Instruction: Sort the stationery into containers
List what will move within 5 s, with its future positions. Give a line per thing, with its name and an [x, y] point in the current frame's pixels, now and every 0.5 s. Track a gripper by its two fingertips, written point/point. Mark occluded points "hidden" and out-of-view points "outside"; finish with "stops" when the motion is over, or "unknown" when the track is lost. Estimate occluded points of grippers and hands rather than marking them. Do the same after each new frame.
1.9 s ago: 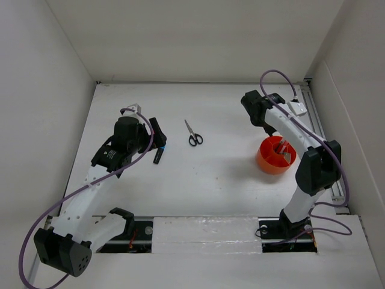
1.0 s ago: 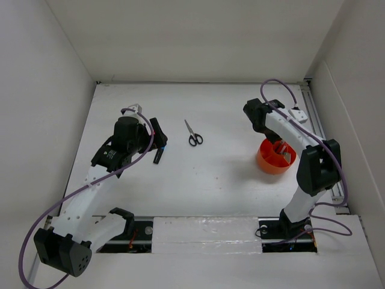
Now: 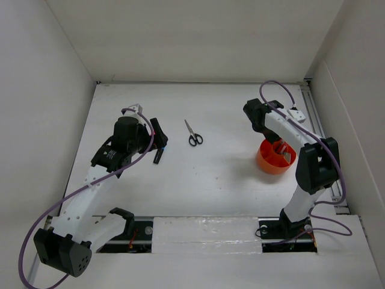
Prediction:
robot's left gripper: [146, 142]/[167, 138] [146, 143]/[167, 138] [146, 142]/[167, 138] [142, 142]/[163, 136] [132, 145]/[153, 136] [133, 146]/[154, 137] [138, 142]/[159, 134] stops
robot's right gripper: [279, 138]/[280, 140] [278, 137]/[281, 140] [278, 137]/[280, 140] [261, 113]/[264, 116] [219, 121]/[229, 122] [210, 126]/[215, 125] [206, 135]/[210, 134] [202, 135]/[206, 134] [200, 135]/[204, 134] [201, 138]/[205, 137] [204, 138]/[204, 138]

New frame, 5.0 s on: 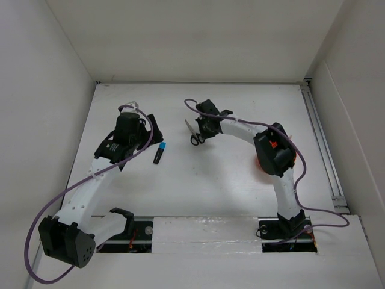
black-handled scissors: [195, 134] [195, 140] [190, 146] [189, 144] [193, 142] [207, 141] hidden hidden hidden hidden hidden
robot's left gripper: [140, 141]/[161, 134] [173, 139]/[189, 134] [183, 135]/[193, 131] [188, 134]/[189, 134] [189, 132]/[190, 131] [218, 130]/[218, 130] [260, 120]/[261, 120] [260, 121]/[261, 121] [264, 124]/[265, 124] [265, 130]/[266, 130] [265, 131]/[270, 131]
robot's right gripper: [204, 138]/[204, 138] [205, 145]/[205, 145] [200, 151]/[200, 151] [199, 150]/[199, 150] [200, 142]/[207, 141] [234, 139]/[244, 138] [284, 140]/[295, 143] [292, 143]/[303, 147] [297, 145]/[307, 149] stops

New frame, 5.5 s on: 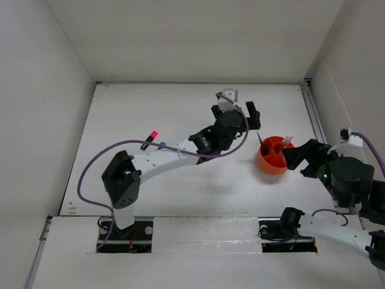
pink-capped black highlighter: [149, 140] [149, 140] [149, 140] [149, 140] [149, 140] [147, 137] [145, 132] [145, 131] hidden hidden hidden
robot's left gripper: [235, 113]/[258, 112] [145, 105]/[166, 99] [129, 142]/[149, 137] [134, 148]/[153, 144] [136, 147]/[151, 144] [140, 144]/[149, 142] [145, 141]/[148, 140] stops
robot's right gripper: [284, 147]/[304, 152] [265, 153]/[286, 151] [248, 163]/[266, 155] [245, 168]/[261, 158] [243, 168]/[260, 158] [244, 167]/[260, 157] [246, 167]/[262, 156] [246, 167]/[262, 156] [248, 167]/[263, 157] [250, 168]/[265, 157] [252, 165]/[267, 155]

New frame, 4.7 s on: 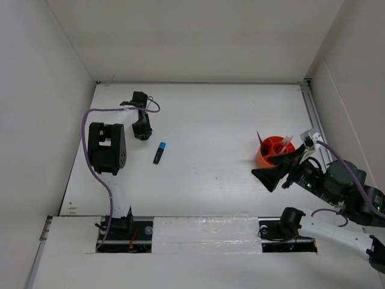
pink-capped black highlighter: hidden hidden [182, 121] [185, 120] [189, 123] [196, 124] [236, 129] [279, 153] hidden hidden hidden
robot's left gripper: [144, 139]/[147, 138] [151, 135]/[155, 135] [174, 131]/[178, 131] [182, 132]/[186, 134] [186, 134]/[189, 136] [183, 134]/[191, 138] [161, 129]/[183, 131] [155, 130]/[178, 131] [158, 131]/[180, 132] [160, 132]/[182, 134] [161, 132]/[183, 134]
robot's right gripper: [252, 168]/[267, 157] [245, 157]/[262, 149] [236, 115]/[251, 117] [194, 123]/[207, 123] [186, 116]/[194, 116] [187, 117]/[189, 117] [239, 120]/[243, 121] [285, 147]/[288, 150] [287, 151]/[291, 154] [285, 144]/[289, 147] [256, 141]/[260, 141]

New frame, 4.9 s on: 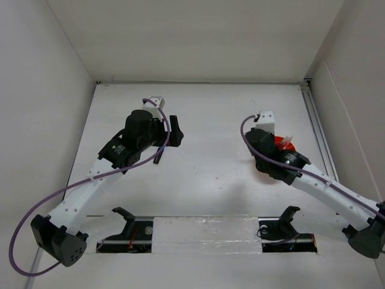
pink-capped black highlighter: hidden [275, 140] [277, 144] [281, 155] hidden hidden hidden hidden hidden hidden hidden
robot's right gripper: [259, 139]/[263, 139] [271, 130]/[275, 129] [276, 135]/[281, 135] [285, 144]/[288, 147] [291, 162]/[293, 166] [295, 164]/[296, 168] [296, 165]/[297, 168] [295, 160]/[296, 163] [293, 161]/[294, 165] [294, 161]/[295, 165] [292, 163]/[294, 168]

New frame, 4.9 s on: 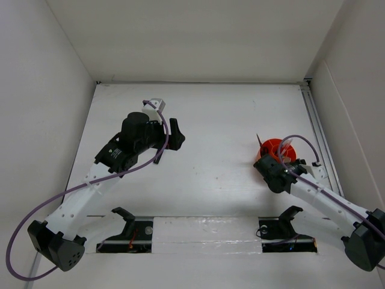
blue-capped black highlighter: [159, 153] [159, 153] [159, 153] [159, 153] [159, 153] [159, 153] [159, 153] [157, 152] [160, 148] [168, 138] [181, 138]
robot's left gripper: [163, 133]/[184, 137] [163, 133]/[184, 137] [156, 132]/[178, 134] [152, 144]/[174, 143] [150, 148]/[169, 146] [145, 153]/[164, 151] [150, 155]/[165, 154] [155, 156]/[160, 156] [156, 155]/[160, 155] [168, 141]/[172, 141] [179, 142]/[183, 143]
robot's right gripper: [292, 164]/[294, 167] [291, 159]/[296, 172] [294, 148]/[300, 168] [291, 133]/[299, 151] [262, 133]/[279, 135] [261, 135]/[278, 133] [260, 135]/[277, 133] [261, 136]/[277, 133] [258, 135]/[274, 132] [224, 124]/[240, 122] [187, 125]/[201, 125]

